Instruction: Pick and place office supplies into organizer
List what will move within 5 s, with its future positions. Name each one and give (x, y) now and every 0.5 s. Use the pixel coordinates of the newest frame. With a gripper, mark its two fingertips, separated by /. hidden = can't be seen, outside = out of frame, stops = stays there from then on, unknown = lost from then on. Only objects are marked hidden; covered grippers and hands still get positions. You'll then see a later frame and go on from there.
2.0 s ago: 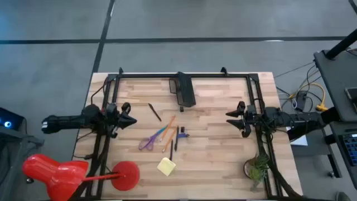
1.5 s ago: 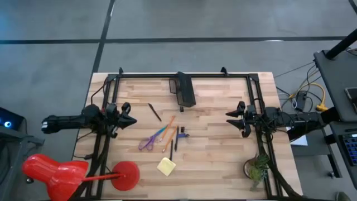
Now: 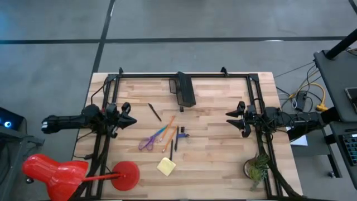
robot's left gripper: (138, 122)/(138, 122) (138, 122)/(138, 122) (138, 122)/(138, 122) (138, 122)/(138, 122) (138, 122)/(138, 122) (133, 119)/(133, 119) (113, 103)/(113, 103) (139, 98)/(139, 98) (152, 106)/(152, 106) (157, 102)/(159, 100) (166, 95)/(169, 93)
robot's right gripper: (226, 120)/(226, 115) (226, 120)/(226, 115) (226, 120)/(226, 115) (232, 115)/(229, 111) (215, 115)/(214, 112) (215, 111)/(215, 109) (217, 101)/(217, 99) (215, 102)/(215, 100) (215, 101)/(217, 100) stops

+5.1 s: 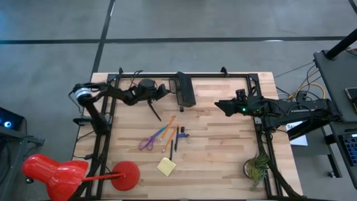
black mesh desk organizer: (184, 90) (184, 90) (184, 90) (184, 90) (184, 90) (184, 90) (184, 90) (184, 90) (184, 89) (190, 89) (197, 89)
robot's left gripper: (168, 92)/(171, 90) (166, 86)/(169, 84) (168, 84)/(171, 83) (157, 81)/(160, 82) (150, 84)/(153, 85) (148, 86)/(151, 87) (150, 87)/(153, 88) stops
robot's right gripper: (215, 103)/(219, 101) (216, 99)/(220, 98) (213, 97)/(218, 96) (193, 92)/(200, 88) (182, 95)/(185, 88) (179, 97)/(180, 90) (180, 90)/(181, 85) (179, 91)/(180, 88) (180, 90)/(180, 89) (185, 85)/(185, 84) (195, 79)/(195, 78)

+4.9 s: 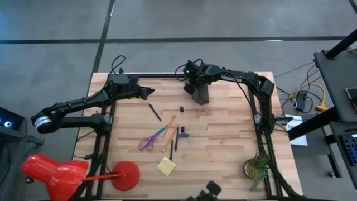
robot's left gripper: (151, 88)/(154, 89) (159, 90)/(162, 91) (175, 90)/(177, 87) (178, 84)/(179, 84) (178, 82)/(178, 82) (179, 86)/(179, 86) (185, 83)/(185, 83) (185, 84)/(185, 84) (191, 82)/(191, 82) (196, 86)/(196, 86) (198, 84)/(198, 84)
robot's right gripper: (193, 80)/(194, 80) (204, 75)/(204, 75) (199, 79)/(199, 79) (199, 79)/(199, 79) (198, 79)/(199, 78) (197, 81)/(197, 81) (200, 86)/(201, 86) (202, 89)/(203, 89) (201, 94)/(201, 94) stops

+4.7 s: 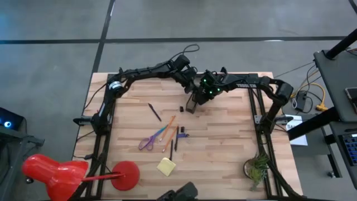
black mesh desk organizer: (198, 94) (198, 94) (198, 94) (198, 96) (197, 98) (195, 97) (195, 97) (194, 96) (190, 94) (187, 95) (184, 96)
black binder clip: (182, 109) (182, 109) (182, 109) (180, 109) (178, 109) (176, 110) stops
robot's left gripper: (197, 89)/(197, 89) (195, 78)/(195, 78) (186, 76)/(186, 76) (188, 81)/(188, 81) (196, 83)/(196, 83) (193, 79)/(193, 79) (181, 97)/(181, 97) (187, 104)/(187, 104) (193, 102)/(193, 102) (183, 82)/(183, 82) (185, 82)/(185, 82)
robot's right gripper: (201, 100)/(201, 100) (203, 90)/(204, 89) (202, 88)/(203, 88) (203, 88)/(203, 88) (207, 92)/(208, 92) (212, 90)/(213, 89) (211, 92)/(212, 91) (207, 91)/(208, 91) (199, 85)/(200, 84) (198, 94)/(199, 94) (196, 105)/(196, 104)

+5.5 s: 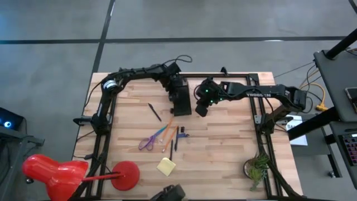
black mesh desk organizer: (181, 97) (185, 103) (186, 103) (186, 103) (186, 103) (187, 103) (186, 103) (187, 104) stops
robot's left gripper: (178, 96)/(178, 96) (187, 101)/(187, 101) (173, 81)/(173, 81) (176, 86)/(176, 86) (173, 96)/(173, 96) (170, 105)/(170, 105) (167, 93)/(167, 93) (170, 100)/(170, 100) (167, 98)/(167, 98) (174, 91)/(174, 91) (166, 93)/(166, 94)
robot's right gripper: (197, 103)/(197, 102) (199, 104)/(199, 104) (197, 115)/(198, 115) (196, 124)/(196, 123) (199, 115)/(199, 115) (205, 102)/(206, 102) (208, 98)/(208, 97) (205, 100)/(206, 100) (208, 99)/(208, 98) (205, 104)/(205, 104) (206, 109)/(207, 108)

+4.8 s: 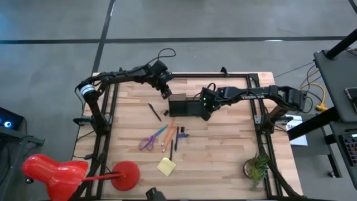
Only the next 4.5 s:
robot's left gripper: (170, 91)/(170, 91) (161, 96)/(161, 97) (161, 105)/(164, 107) (165, 107)/(167, 109) (164, 109)/(166, 111) (164, 112)/(165, 112) (166, 111)/(166, 111) (166, 110)/(167, 110) (166, 112)/(166, 112) (166, 107)/(166, 107)

